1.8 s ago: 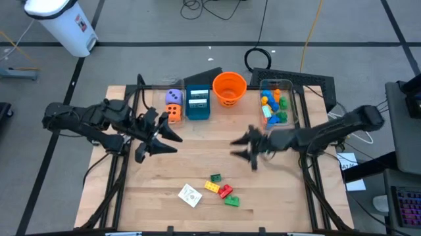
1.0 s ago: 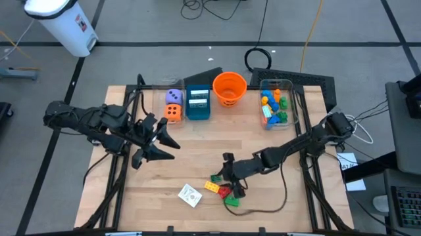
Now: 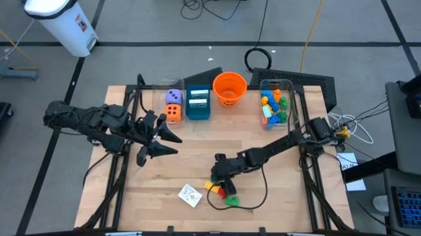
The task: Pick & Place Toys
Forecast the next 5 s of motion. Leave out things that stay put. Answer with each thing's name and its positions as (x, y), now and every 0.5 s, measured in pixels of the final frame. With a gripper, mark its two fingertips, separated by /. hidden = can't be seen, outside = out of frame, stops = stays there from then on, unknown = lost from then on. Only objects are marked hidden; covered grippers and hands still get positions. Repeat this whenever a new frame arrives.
dark green toy brick: (216, 178) hidden (216, 177) (214, 175) (202, 148) (199, 137) (201, 139) (203, 142) stops
robot's left gripper: (183, 142)/(178, 152) (183, 143)/(178, 152) (182, 143)/(178, 152) (182, 143)/(178, 153) (183, 139)/(180, 149) (183, 134)/(180, 146) (195, 140)/(191, 153) (199, 137)/(195, 149) (203, 138)/(197, 153) (208, 133)/(204, 149) (209, 137)/(204, 152)
robot's right gripper: (214, 186)/(212, 176) (216, 185)/(214, 172) (219, 181)/(217, 170) (218, 178)/(217, 172) (201, 157)/(202, 151) (200, 139)/(199, 136) (205, 143)/(203, 141) (207, 145)/(204, 144) stops

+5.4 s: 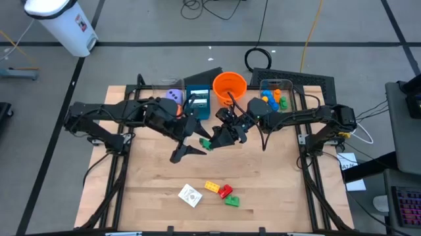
dark green toy brick: (206, 144) (207, 145) (204, 142) (194, 126) (196, 113) (199, 101) (202, 91) (208, 94) (213, 96) stops
robot's left gripper: (212, 139)/(207, 154) (210, 143)/(207, 151) (210, 146)/(207, 152) (194, 124)/(191, 130) (176, 95)/(175, 99) (184, 84)/(185, 87) (203, 89)/(203, 91) (210, 91)/(210, 93) (215, 94)/(215, 96) stops
robot's right gripper: (210, 146)/(207, 146) (210, 147)/(207, 146) (211, 146)/(206, 146) (208, 134)/(203, 133) (197, 114)/(196, 108) (203, 102)/(209, 91) (208, 101)/(217, 90) (207, 101)/(218, 85) (208, 102)/(216, 89) stops

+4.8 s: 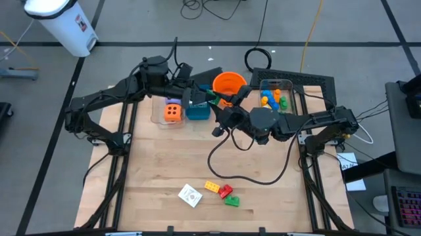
dark green toy brick: (213, 97) (214, 97) (227, 84) (266, 75) (276, 88) hidden hidden hidden hidden (276, 115) (276, 115)
robot's left gripper: (215, 96)/(215, 98) (215, 89)/(215, 93) (210, 82)/(209, 86) (187, 74)/(183, 80) (183, 87)/(176, 96) (183, 99)/(175, 109) (185, 100)/(178, 110) (186, 96)/(180, 107) stops
robot's right gripper: (209, 100)/(214, 92) (210, 98)/(215, 91) (222, 87)/(228, 80) (260, 73)/(268, 68) (271, 88)/(278, 85) (271, 103)/(277, 102) (272, 109)/(277, 108) (272, 114)/(278, 113) (272, 113)/(279, 112) (268, 109)/(276, 107) (250, 92)/(255, 89)

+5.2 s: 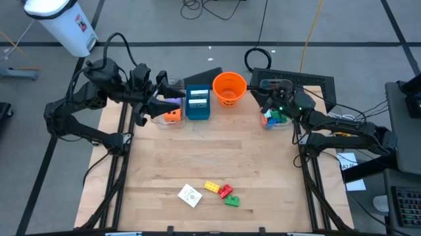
robot's left gripper: (186, 95)/(180, 106) (186, 95)/(180, 106) (184, 103)/(176, 113) (181, 102)/(173, 112) (173, 102)/(164, 113) (174, 105)/(166, 116) (174, 109)/(166, 119) (169, 110)/(161, 123) (179, 105)/(173, 115) (175, 112)/(170, 124) (172, 115)/(169, 127)
robot's right gripper: (251, 90)/(254, 87) (250, 90)/(253, 88) (250, 90)/(253, 88) (250, 90)/(253, 88) (250, 90)/(253, 88) (250, 91)/(253, 88) (250, 91)/(253, 88) (250, 91)/(253, 88) (251, 90)/(253, 88) (255, 95)/(252, 90) (231, 133)/(230, 123)

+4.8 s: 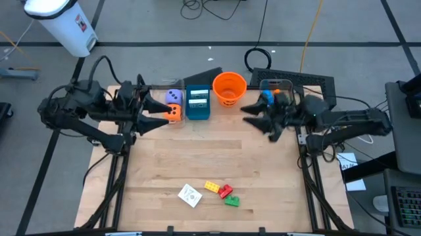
robot's left gripper: (173, 110)/(170, 122) (165, 131)/(158, 143) (155, 155)/(144, 168) (152, 161)/(141, 174) stops
robot's right gripper: (245, 115)/(242, 107) (212, 150)/(211, 141) (196, 182)/(196, 171) (203, 197)/(202, 187) (205, 199)/(204, 188) (214, 198)/(213, 188) (223, 199)/(222, 189) (227, 190)/(227, 181) (226, 180)/(228, 171) (224, 188)/(227, 179) (223, 188)/(224, 182)

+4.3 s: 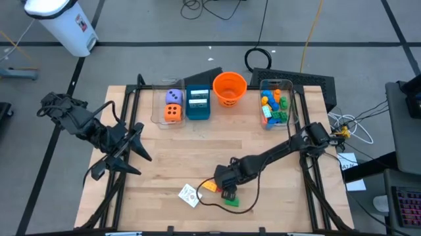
red toy brick: (222, 188) (222, 187) (222, 186) (222, 186) (229, 180) (235, 174) (240, 168) (238, 166) hidden hidden (238, 167)
robot's right gripper: (226, 187)/(228, 179) (224, 188)/(225, 181) (221, 186)/(221, 181) (226, 185)/(227, 180) (237, 180)/(239, 175) (233, 161)/(235, 158) (215, 156)/(216, 152) (201, 173)/(201, 171) (199, 169)/(199, 169) (218, 165)/(223, 158) (235, 169)/(243, 161)

